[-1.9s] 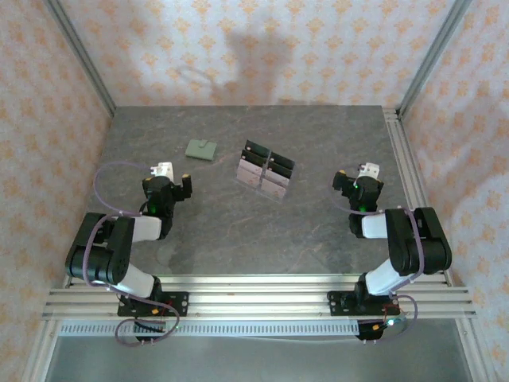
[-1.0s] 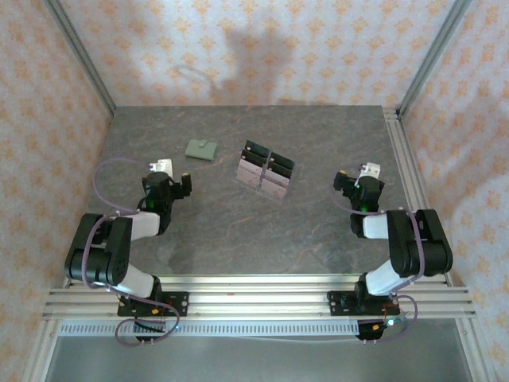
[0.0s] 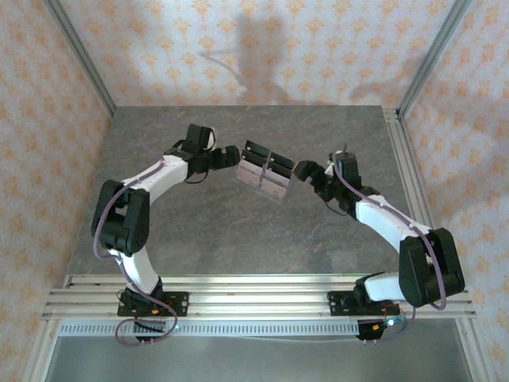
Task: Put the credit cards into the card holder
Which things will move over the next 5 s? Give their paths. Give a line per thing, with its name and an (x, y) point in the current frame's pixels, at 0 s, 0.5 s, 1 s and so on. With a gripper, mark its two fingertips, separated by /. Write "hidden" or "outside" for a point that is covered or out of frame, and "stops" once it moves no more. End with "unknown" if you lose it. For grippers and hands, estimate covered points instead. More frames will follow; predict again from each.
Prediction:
green card holder wallet: hidden (201, 150) (201, 150) (201, 150) (201, 150) hidden (201, 150) (202, 149) (204, 149) (208, 148) (212, 151)
clear tiered stand with cards: (265, 170) (265, 170) (271, 171) (278, 173) (284, 174) stops
pink credit card: (273, 189) (273, 189) (279, 191) (286, 192) (294, 193) stops
robot's left gripper: (212, 163)/(235, 157) (229, 163)/(250, 154) (239, 166)/(260, 157) (247, 171)/(268, 163) (255, 172)/(276, 165) (229, 149)/(250, 137) (188, 159)/(202, 140) (192, 159)/(202, 141) (193, 154)/(197, 144) (195, 149)/(195, 149) (201, 142)/(201, 142)
robot's right gripper: (297, 170)/(313, 184) (284, 193)/(299, 204) (285, 193)/(295, 201) (287, 188)/(298, 197) (292, 183)/(310, 197) (301, 175)/(320, 186) (297, 178)/(320, 187) (307, 170)/(329, 182) (303, 174)/(323, 184) (302, 174)/(321, 184) (290, 176)/(308, 181)

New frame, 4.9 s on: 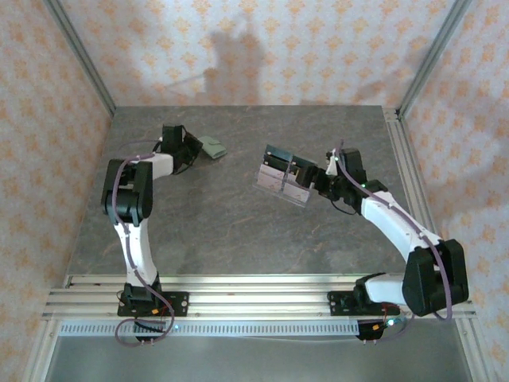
green card holder wallet: (211, 147) (214, 167) (218, 186) (222, 201) (225, 200) (228, 200) (234, 205) (241, 213) (236, 214) (241, 217) (245, 218)
robot's left gripper: (200, 145)/(200, 145) (206, 168)/(206, 168) (204, 190)/(204, 190) (211, 195)/(211, 195) (215, 192)/(215, 192) (217, 191)/(217, 191) (217, 196)/(217, 196) (209, 212)/(224, 205) (217, 208)/(234, 203) (206, 211)/(225, 207) (214, 212)/(230, 210)
robot's right gripper: (299, 177)/(316, 186) (261, 187)/(278, 185) (237, 197)/(254, 193) (224, 193)/(241, 189) (224, 196)/(237, 193) (232, 195)/(232, 195) (255, 197)/(255, 197) (254, 205)/(254, 205) (254, 203)/(254, 203) (266, 215)/(266, 215) (274, 220)/(274, 220)

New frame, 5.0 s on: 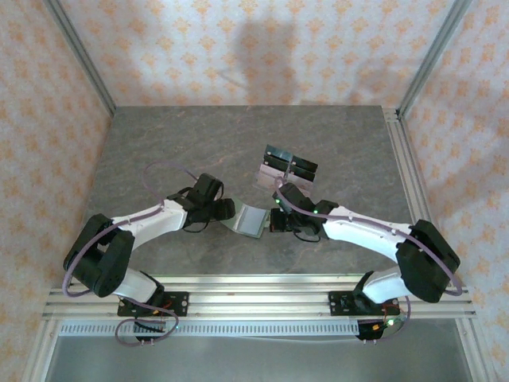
green card holder wallet: (245, 218) (248, 223) (249, 229) (248, 229) stops
robot's left gripper: (214, 212)/(230, 209) (229, 210)/(229, 209) (230, 223)/(230, 223) (226, 223)/(226, 223) (226, 223)/(226, 223) (226, 223)/(226, 223) (226, 223)/(226, 223) (225, 223)/(226, 223) (215, 227)/(230, 224) (201, 229)/(220, 225) (201, 232)/(217, 229)
robot's right gripper: (274, 220)/(274, 220) (279, 221)/(279, 221) (279, 223)/(288, 223) (258, 218)/(271, 218) (251, 225)/(263, 225) (250, 227)/(262, 227) (250, 227)/(262, 228) (251, 227)/(263, 228) (247, 228)/(259, 230) (246, 227)/(258, 229) (234, 220)/(245, 222)

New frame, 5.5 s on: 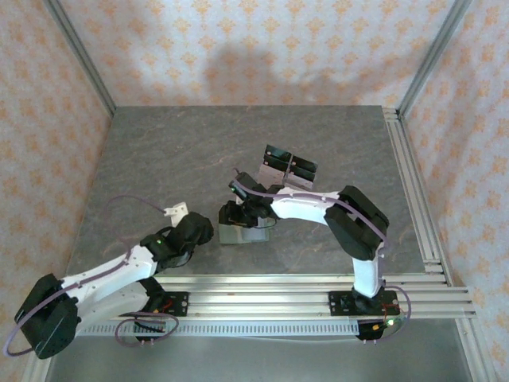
green card holder wallet: (244, 228) (244, 228) (244, 228) (244, 228) (243, 228) (243, 228) (243, 228) (238, 229) (233, 229) (227, 229) (227, 229)
robot's left gripper: (189, 230)/(206, 224) (185, 231)/(203, 225) (203, 223)/(223, 220) (202, 229)/(221, 227) (201, 229)/(221, 227) (201, 226)/(220, 225) (201, 224)/(220, 222) (199, 221)/(219, 218) (191, 221)/(211, 217) (179, 220)/(198, 215) (181, 214)/(199, 207)
robot's right gripper: (222, 222)/(233, 223) (219, 217)/(231, 218) (247, 211)/(259, 212) (248, 220)/(260, 221) (247, 221)/(259, 222) (246, 223)/(257, 224) (237, 223)/(249, 224) (228, 222)/(239, 224) (218, 223)/(230, 225) (202, 223)/(214, 224) (205, 213)/(217, 214)

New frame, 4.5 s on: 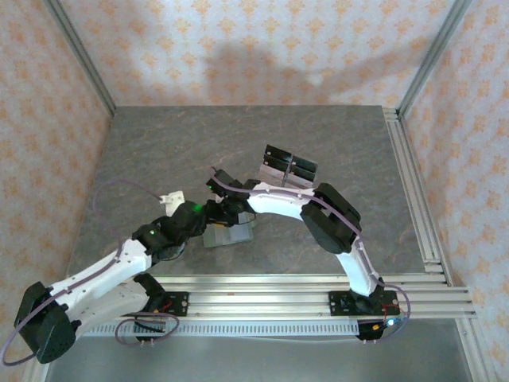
green card holder wallet: (227, 229) (227, 229) (227, 229) (227, 229) (239, 226) (247, 224) stops
robot's left gripper: (179, 220)/(198, 215) (180, 214)/(199, 208) (192, 223)/(211, 219) (197, 220)/(216, 217) (199, 221)/(218, 217) (203, 219)/(223, 216) (198, 213)/(226, 209) stops
robot's right gripper: (202, 223)/(214, 224) (204, 213)/(217, 214) (241, 201)/(255, 201) (255, 214)/(263, 214) (276, 217)/(276, 217) (275, 208)/(288, 207) (286, 185)/(299, 181) (290, 190)/(301, 184) (292, 191)/(301, 185) (291, 192)/(297, 188) (296, 191)/(298, 190)

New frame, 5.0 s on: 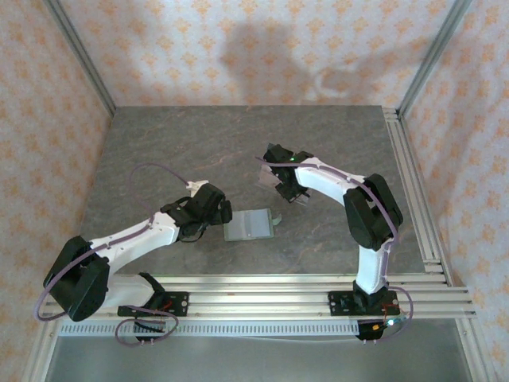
pink credit card: (297, 193) (293, 189) (284, 185) (273, 194) (260, 213) (253, 217) (252, 220) stops
robot's left gripper: (196, 213)/(224, 209) (197, 213)/(225, 209) (197, 214)/(225, 211) (206, 214)/(234, 218) (201, 217)/(229, 222) (198, 220)/(226, 224) stops
robot's right gripper: (296, 191)/(298, 190) (295, 185)/(295, 185) (293, 179)/(293, 179) (273, 198)/(273, 198) (261, 210)/(261, 210) (257, 218)/(257, 218) stops

